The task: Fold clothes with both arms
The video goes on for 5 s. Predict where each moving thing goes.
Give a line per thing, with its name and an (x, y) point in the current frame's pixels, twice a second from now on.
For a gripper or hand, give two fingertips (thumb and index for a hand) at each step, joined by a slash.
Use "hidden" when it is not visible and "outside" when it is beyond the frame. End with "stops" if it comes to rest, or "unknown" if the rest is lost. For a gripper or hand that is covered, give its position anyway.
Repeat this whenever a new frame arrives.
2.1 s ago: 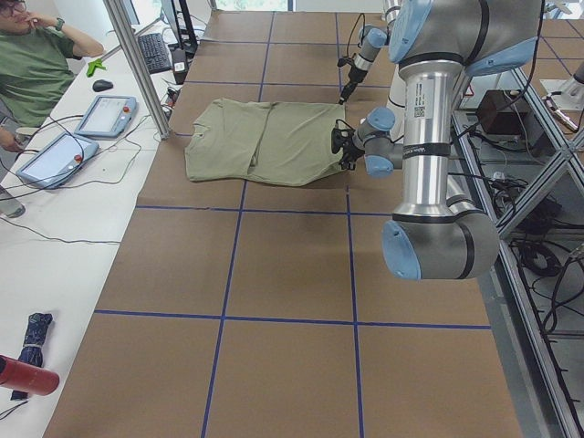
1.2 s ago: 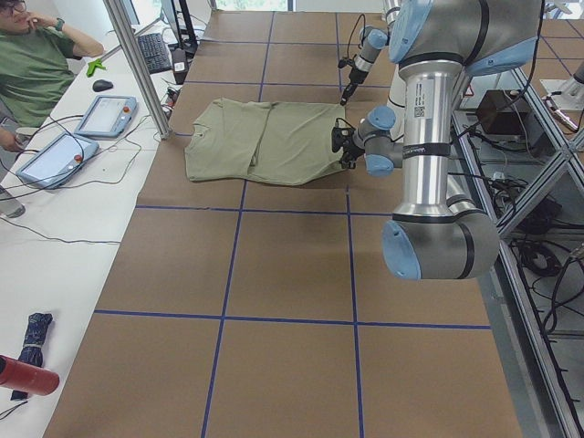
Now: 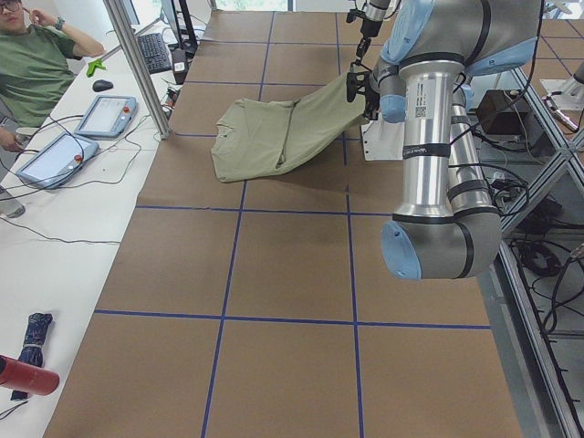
olive green shirt: (281, 133) (276, 138) (271, 140) (268, 140) (264, 140) stops
robot's left gripper: (365, 116)/(365, 116) (338, 116)/(338, 116) (277, 126)/(278, 126) (246, 132)/(246, 131) (229, 150)/(229, 150) (224, 162)/(224, 161) (224, 163)/(224, 163) (223, 166)/(224, 164) (224, 164)/(232, 153) (248, 165)/(258, 149) (275, 177)/(279, 163)
robot's right gripper: (357, 66)/(357, 66) (337, 62)/(337, 62) (302, 61)/(302, 61) (270, 70)/(271, 70) (250, 84)/(250, 84) (239, 89)/(240, 89) (239, 89)/(240, 89) (242, 93)/(243, 91) (240, 88)/(245, 78) (244, 82)/(248, 71) (245, 81)/(249, 71)

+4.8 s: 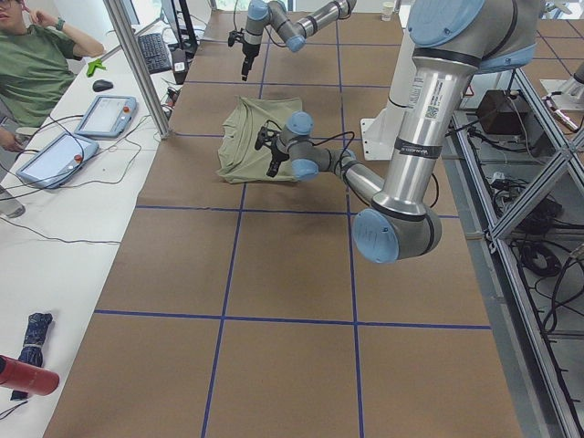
olive green shirt: (262, 141) (262, 141) (262, 141) (262, 141) (260, 142) (256, 146) (252, 150) (240, 157) (226, 164) stops
robot's left gripper: (268, 174)/(274, 159) (283, 181)/(286, 167) (287, 185)/(289, 172) (291, 179)/(291, 177) (292, 178)/(292, 178) (281, 185)/(281, 185) (234, 198)/(234, 198) (186, 193)/(186, 193) (168, 193)/(171, 190) (186, 188)/(200, 174) (196, 186)/(210, 171)
robot's right gripper: (245, 82)/(249, 71) (245, 81)/(249, 71) (245, 80)/(250, 70) (245, 80)/(250, 71) (245, 81)/(250, 71) (246, 81)/(250, 71) (246, 81)/(250, 71) (245, 81)/(250, 71) (246, 83)/(250, 73) (242, 97)/(250, 90) (240, 119)/(248, 114)

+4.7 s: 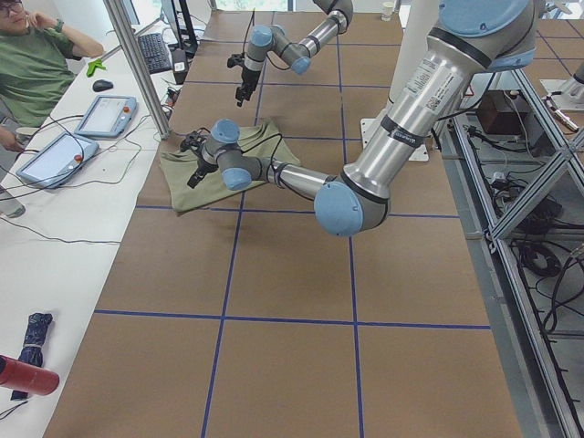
olive green shirt: (225, 164) (225, 164) (225, 164) (225, 164) (225, 164) (226, 164) (246, 152) (265, 141) stops
robot's right gripper: (240, 107)/(247, 102) (245, 125)/(251, 120) (250, 130)/(256, 126) (252, 131)/(257, 127) (253, 131)/(258, 127) (255, 128)/(255, 128) (267, 118)/(267, 118) (304, 108)/(304, 108) (310, 108)/(312, 105) (306, 114)/(308, 102) (307, 124)/(305, 113)

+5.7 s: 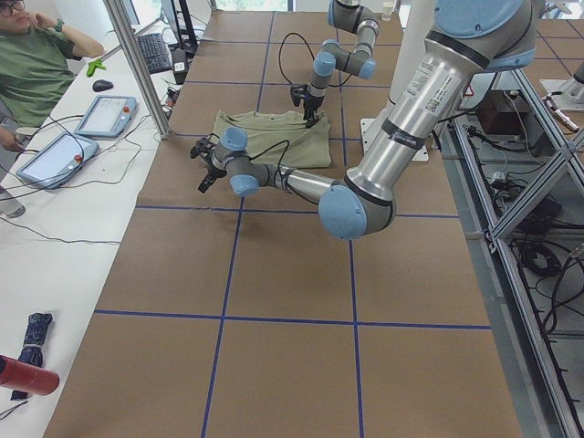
hand on the left: (22, 141)/(24, 150) (22, 141)/(24, 150) (22, 141)/(24, 150) (22, 141)/(24, 150) (22, 141)/(24, 150) (22, 141)/(24, 150) (18, 127)/(19, 134) (15, 112)/(15, 119) (11, 97)/(11, 104) (34, 82)/(36, 88) (58, 67)/(62, 72)
hand on the right: (30, 24)/(22, 17) (30, 24)/(22, 17) (30, 24)/(22, 17) (30, 24)/(22, 17) (31, 24)/(24, 17) (31, 25)/(26, 17) (41, 41)/(39, 38) (51, 57)/(53, 59) (62, 72)/(66, 80) stops
robot's left gripper: (203, 191)/(216, 176) (203, 191)/(217, 176) (203, 191)/(217, 176) (203, 191)/(217, 176) (203, 191)/(217, 176) (204, 191)/(218, 176) (205, 191)/(218, 176) (216, 180)/(228, 163) (268, 151)/(275, 131) (313, 148)/(311, 129) (319, 157)/(315, 141)
robot's right gripper: (308, 128)/(305, 121) (308, 128)/(307, 123) (309, 128)/(308, 124) (309, 126)/(309, 126) (308, 123)/(308, 123) (310, 110)/(310, 110) (313, 112)/(312, 107) (306, 107)/(306, 96) (305, 94)/(309, 89) (301, 85)/(309, 84) (301, 85)/(309, 84)

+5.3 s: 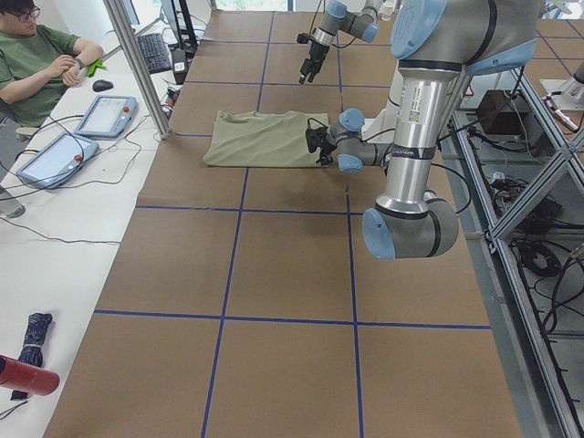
hand on the left: (71, 59)/(76, 64) (67, 70)/(72, 75) (63, 81)/(68, 86) (57, 93)/(62, 97) (49, 104)/(54, 108) (46, 109)/(52, 112) stops
hand on the right: (67, 73)/(69, 83) (48, 50)/(47, 53) (29, 27)/(24, 23) (15, 17)/(9, 10) (4, 20)/(1, 14) (2, 21)/(0, 16) (14, 38)/(15, 37) (32, 61)/(36, 64) (44, 77)/(51, 84) (41, 77)/(49, 80) (38, 77)/(47, 77)
robot's left gripper: (317, 163)/(314, 146) (319, 169)/(317, 152) (324, 167)/(321, 151) (326, 166)/(324, 150) (325, 161)/(324, 155) (325, 156)/(325, 155) stops
robot's right gripper: (301, 85)/(309, 84) (301, 85)/(309, 84) (301, 85)/(309, 84) (301, 85)/(310, 84) (303, 87)/(311, 86) (308, 97)/(318, 96) (315, 113)/(324, 110) (314, 121)/(323, 117) stops

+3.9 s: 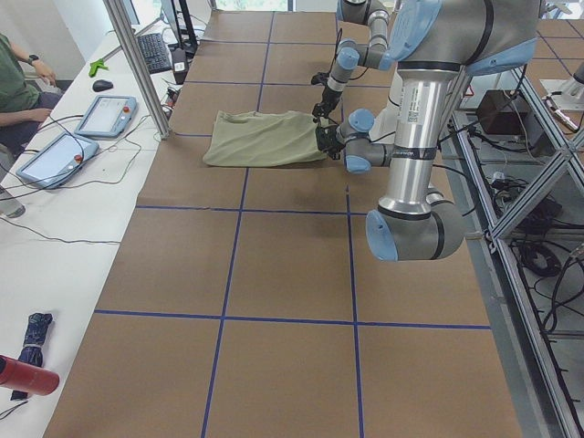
olive green shirt: (268, 140) (268, 140) (268, 140) (268, 140) (273, 139) (284, 137) (295, 135) (300, 135) (293, 139) (288, 141) (286, 142)
robot's left gripper: (326, 151)/(325, 150) (326, 152)/(325, 151) (326, 152)/(325, 151) (326, 152)/(325, 151) (326, 151)/(326, 150) (332, 134)/(332, 133) (349, 106)/(348, 105) (331, 114)/(331, 113) (295, 130)/(295, 129) (273, 142)/(273, 142) (265, 148)/(265, 147)
robot's right gripper: (315, 123)/(324, 119) (316, 124)/(326, 119) (317, 124)/(325, 120) (318, 124)/(323, 122) (320, 123)/(320, 123) (324, 107)/(324, 107) (341, 81)/(341, 81) (322, 92)/(322, 92) (295, 101)/(295, 101) (279, 108)/(279, 108) (270, 112)/(270, 112)

